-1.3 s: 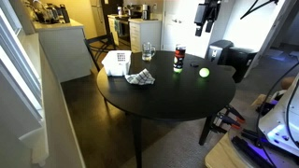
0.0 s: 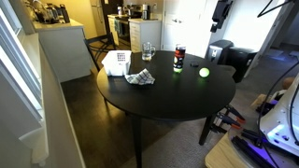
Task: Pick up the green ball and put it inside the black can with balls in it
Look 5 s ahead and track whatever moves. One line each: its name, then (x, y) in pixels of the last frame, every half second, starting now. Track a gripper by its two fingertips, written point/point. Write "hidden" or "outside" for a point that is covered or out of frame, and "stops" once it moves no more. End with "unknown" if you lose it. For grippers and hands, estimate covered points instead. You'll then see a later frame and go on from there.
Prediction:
gripper: (219, 29)/(213, 32) (225, 31)/(221, 36) (222, 39)/(218, 44) (222, 39)/(218, 44) (221, 39)/(216, 44) (218, 46)/(213, 52) (212, 55)/(209, 59) (216, 60)/(213, 64) (216, 61)/(214, 64) (216, 61)/(213, 65) (212, 65)/(209, 68)

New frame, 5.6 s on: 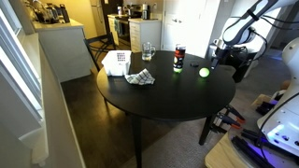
green tennis ball: (204, 72) (202, 71) (199, 70) (199, 70) (199, 70) (199, 69) (199, 69) (198, 65) (198, 57) (199, 44) (198, 38)
gripper: (216, 68)/(212, 71) (207, 74)/(204, 76) (205, 74)/(203, 76) (205, 70)/(202, 72) (206, 68)/(203, 70) (202, 70)/(200, 72) (200, 71)/(198, 73) (199, 68)/(198, 70) (199, 60)/(198, 62) (197, 46)/(196, 48) (197, 41)/(195, 44)

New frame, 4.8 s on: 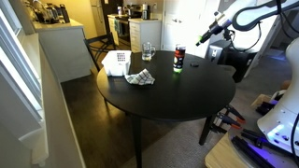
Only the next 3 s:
green tennis ball: (200, 40) (196, 35) (192, 37) (189, 38) (185, 40) (182, 48) (179, 55)
gripper: (198, 43)/(197, 45) (194, 38)/(192, 41) (187, 39)/(186, 41) (184, 42)/(183, 44) stops

